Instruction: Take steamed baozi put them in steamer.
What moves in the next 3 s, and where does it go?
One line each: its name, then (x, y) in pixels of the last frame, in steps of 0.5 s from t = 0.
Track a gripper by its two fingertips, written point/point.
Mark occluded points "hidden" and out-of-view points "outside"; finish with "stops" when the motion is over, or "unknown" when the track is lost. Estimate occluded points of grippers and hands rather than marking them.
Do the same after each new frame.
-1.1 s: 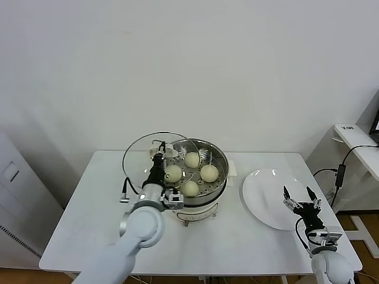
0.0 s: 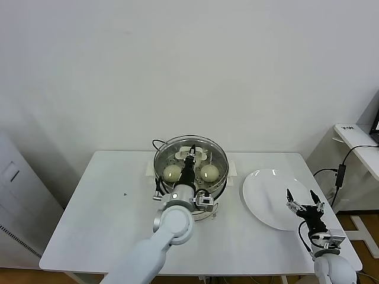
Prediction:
robot's left gripper: (192, 146)/(192, 147) (194, 149)/(194, 150) (193, 150)/(193, 151) (191, 151)/(191, 157) (189, 146)/(196, 165) (153, 132)/(177, 147) (110, 158)/(133, 162)
robot's right gripper: (314, 190)/(291, 188) (314, 191)/(292, 188) (315, 191)/(293, 189) (315, 190)/(292, 188) (313, 185)/(291, 184) (313, 181)/(290, 179) (310, 180)/(287, 179)

